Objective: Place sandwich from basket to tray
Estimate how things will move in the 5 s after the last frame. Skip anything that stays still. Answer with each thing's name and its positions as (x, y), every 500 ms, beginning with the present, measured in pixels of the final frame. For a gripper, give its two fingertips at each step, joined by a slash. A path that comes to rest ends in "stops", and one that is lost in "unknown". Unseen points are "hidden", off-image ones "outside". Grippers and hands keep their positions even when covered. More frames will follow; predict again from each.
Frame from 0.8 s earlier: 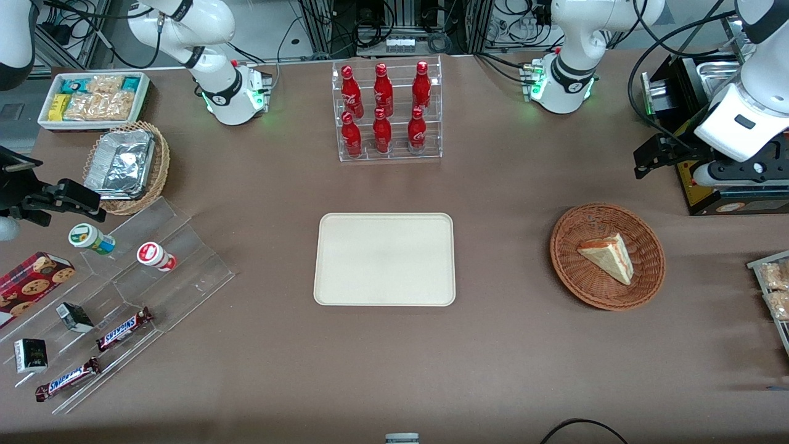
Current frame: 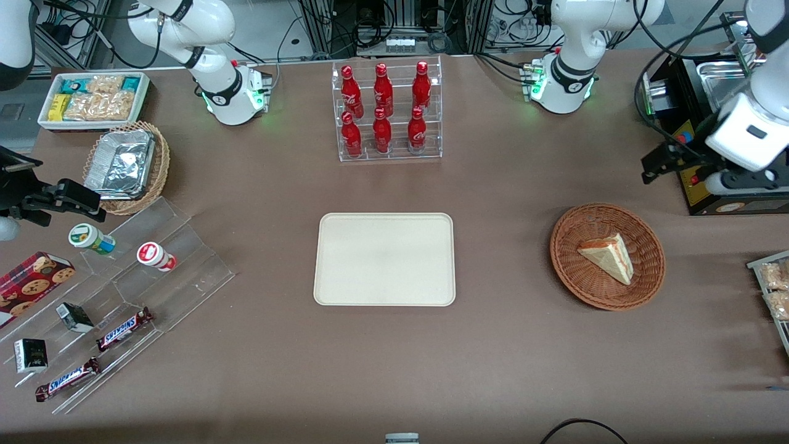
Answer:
triangular sandwich: (609, 257) (609, 257) (609, 257) (609, 257) (609, 257) (608, 256) (605, 254) (577, 255) (493, 263) (446, 261) (433, 263)
gripper: (647, 181)/(697, 177) (655, 218)/(696, 202) (639, 247)/(663, 220) (626, 258)/(642, 231) (617, 265)/(629, 238) (606, 264)/(619, 238) (611, 254)/(617, 244) (586, 253)/(593, 247) (492, 253)/(501, 251) (438, 247)/(447, 247) (430, 257)/(440, 257)

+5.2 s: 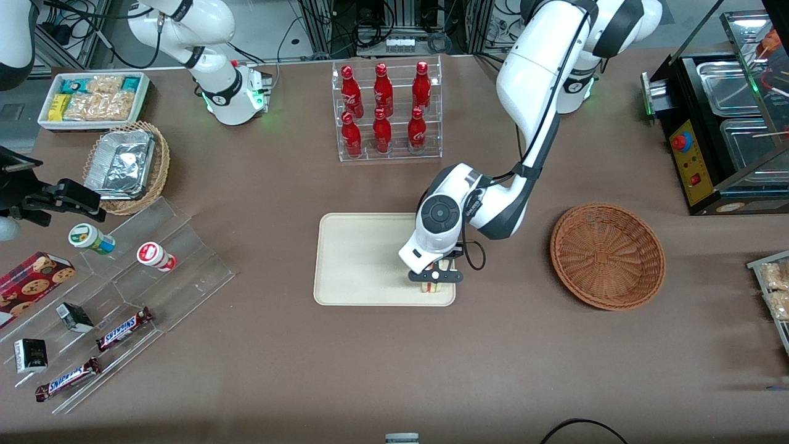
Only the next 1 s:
gripper: (426, 257)/(442, 258) (432, 264)/(466, 260) (545, 263)/(587, 256)

